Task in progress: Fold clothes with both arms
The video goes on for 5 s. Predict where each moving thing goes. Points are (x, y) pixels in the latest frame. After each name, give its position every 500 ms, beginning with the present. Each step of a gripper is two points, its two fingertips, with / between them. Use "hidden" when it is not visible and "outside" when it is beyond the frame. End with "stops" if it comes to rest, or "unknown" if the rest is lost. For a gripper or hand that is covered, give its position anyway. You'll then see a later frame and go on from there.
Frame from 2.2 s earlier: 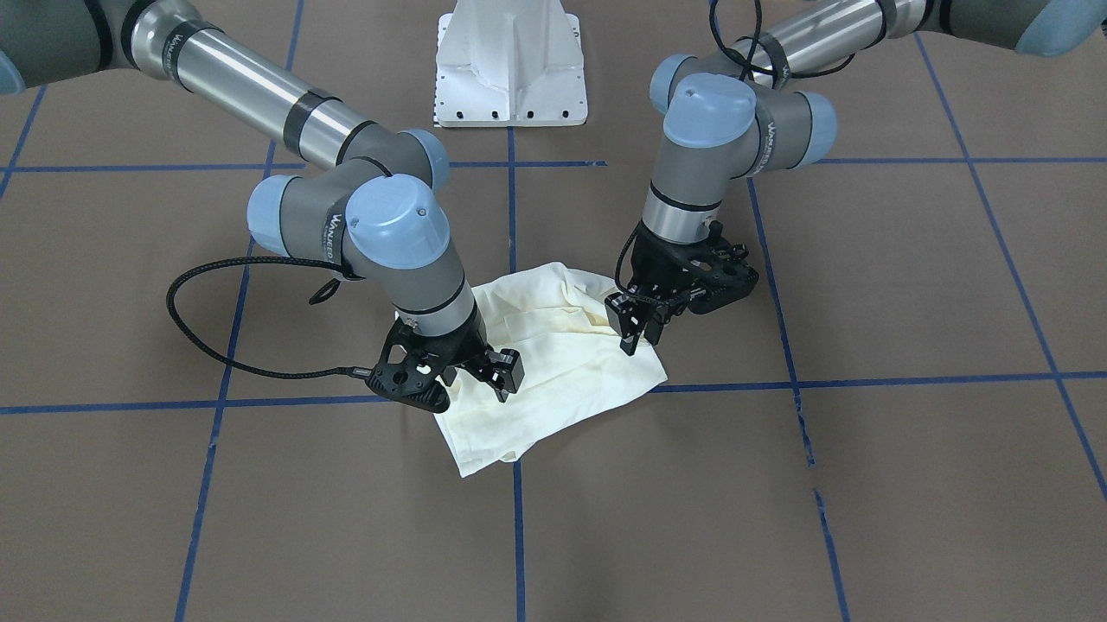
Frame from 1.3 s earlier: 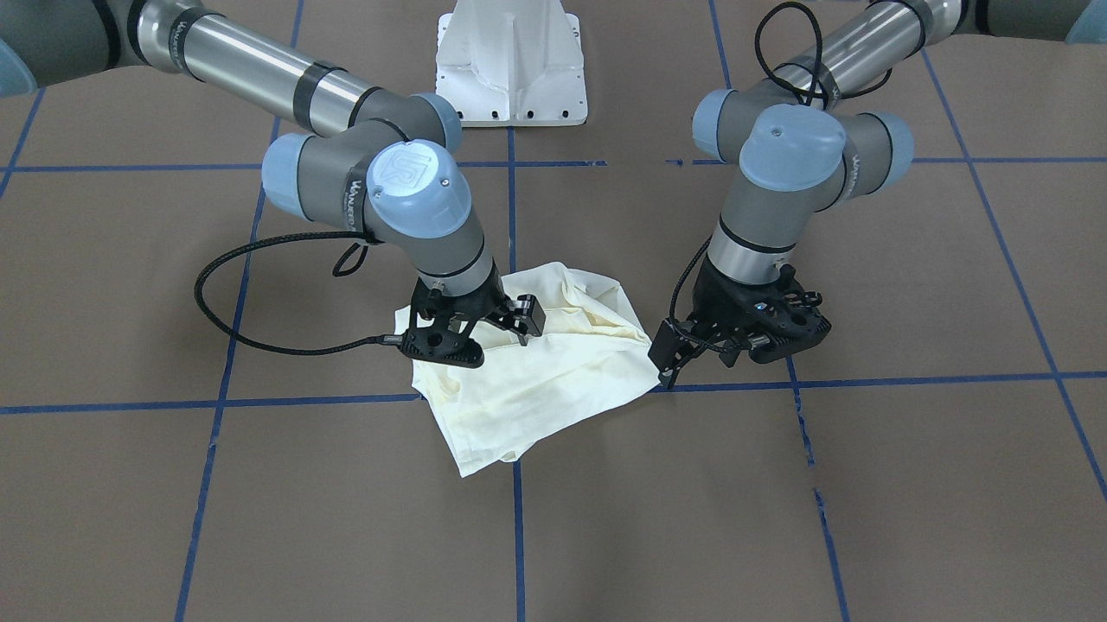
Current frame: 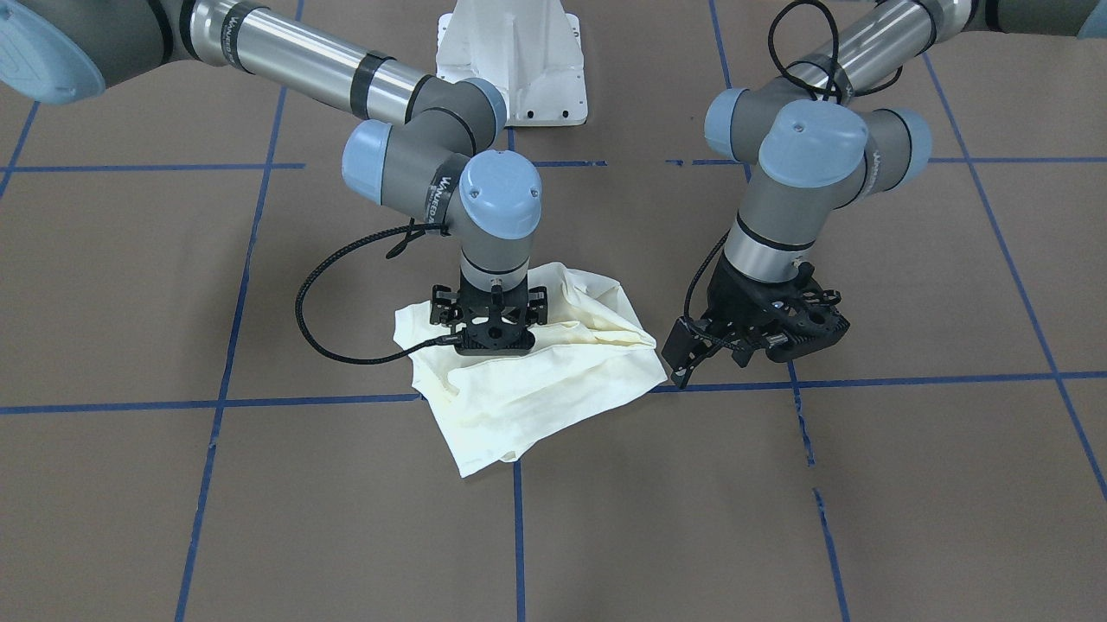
robot's left gripper: (736, 363)/(680, 382) (739, 359)/(683, 377) (750, 351)/(694, 368) (696, 292)/(644, 298) (635, 273)/(587, 268) (623, 306)/(578, 298) (603, 300)/(558, 289) (581, 286)/(536, 273) (562, 265)/(517, 249) (542, 229)/(497, 210) (568, 210)/(525, 188)
robot's right gripper: (516, 341)/(454, 341) (517, 402)/(451, 403) (526, 440)/(455, 443) (485, 440)/(409, 445) (400, 434)/(319, 440) (382, 432)/(300, 438) (379, 432)/(297, 437) (376, 434)/(294, 439) (374, 435)/(292, 440) stops

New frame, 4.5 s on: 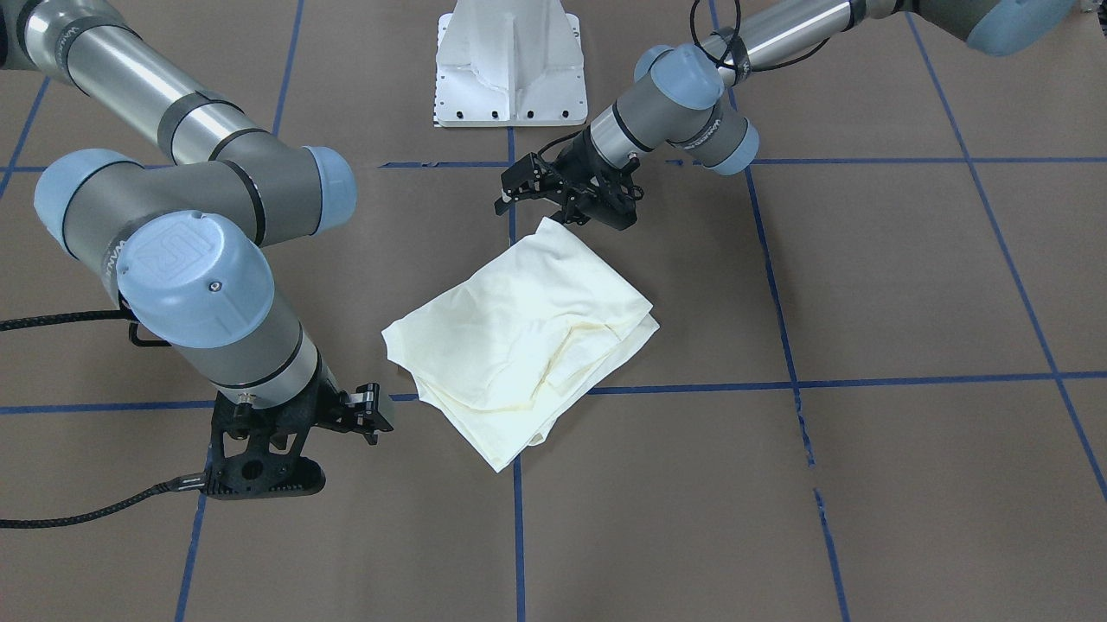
robot's left gripper: (542, 230)/(497, 211) (566, 210)/(523, 189) (630, 216)/(585, 193) (779, 264)/(725, 243) (1018, 295)/(941, 277) outside outside outside outside outside outside
robot's right gripper: (369, 437)/(287, 442) (366, 437)/(283, 442) (336, 414)/(254, 420) (230, 385)/(144, 393) (46, 345)/outside outside outside outside outside outside outside

